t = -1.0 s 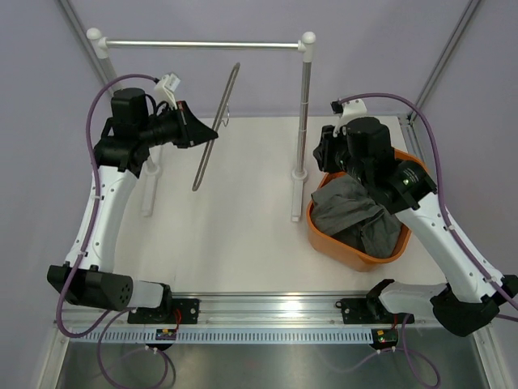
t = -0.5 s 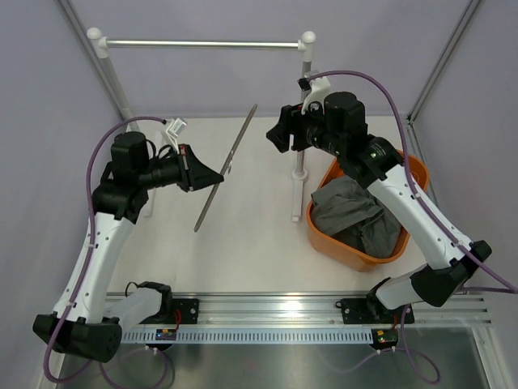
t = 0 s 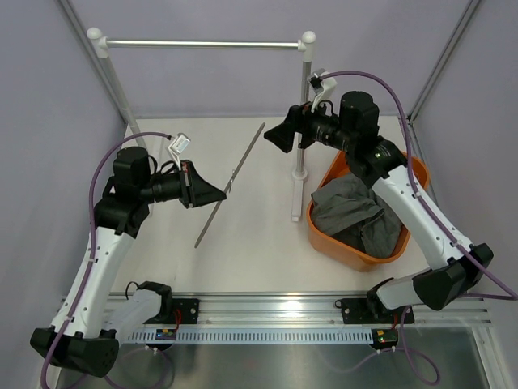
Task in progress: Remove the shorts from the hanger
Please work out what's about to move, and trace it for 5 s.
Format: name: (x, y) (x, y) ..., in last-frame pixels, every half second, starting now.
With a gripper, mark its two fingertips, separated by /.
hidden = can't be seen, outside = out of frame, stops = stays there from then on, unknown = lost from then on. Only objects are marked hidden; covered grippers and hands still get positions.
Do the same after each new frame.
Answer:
grey clothes hanger: (230, 185) (235, 193) (241, 202) (244, 195) (251, 191) (258, 189) (262, 186) (263, 180) (260, 175) (262, 171) (249, 146)
robot's left gripper: (225, 194)/(226, 194) (228, 204)/(229, 205) (232, 214)/(233, 214) (233, 208)/(233, 209) (238, 200)/(238, 200) (243, 193)/(243, 193) (245, 195)/(245, 195) (248, 202)/(249, 205) (245, 207)/(245, 208) (245, 208)/(245, 208) (235, 167)/(236, 167)
robot's right gripper: (265, 135)/(283, 124) (272, 139)/(286, 123) (283, 136)/(281, 116) (289, 133)/(282, 123) (293, 140)/(284, 125) (293, 138)/(293, 138) (296, 142)/(296, 142) (297, 130)/(297, 130) (298, 119)/(298, 119) (298, 113)/(297, 112) (312, 104)/(322, 104)

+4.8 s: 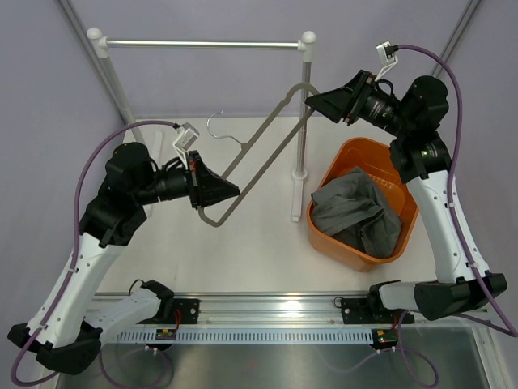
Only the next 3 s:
grey clothes hanger: (255, 154) (236, 129) (227, 89) (223, 78) (219, 76) (219, 77) (219, 89)
robot's left gripper: (239, 189)/(240, 189) (220, 157)/(221, 157) (218, 116)/(219, 117) (216, 105)/(217, 105) (214, 102)/(215, 102) (214, 105)/(219, 105) (186, 103)/(215, 107)
robot's right gripper: (307, 99)/(314, 98) (323, 115)/(336, 116) (335, 125)/(349, 124) (338, 134)/(353, 131) (338, 135)/(353, 133) (338, 138)/(353, 136) (335, 144)/(357, 140)

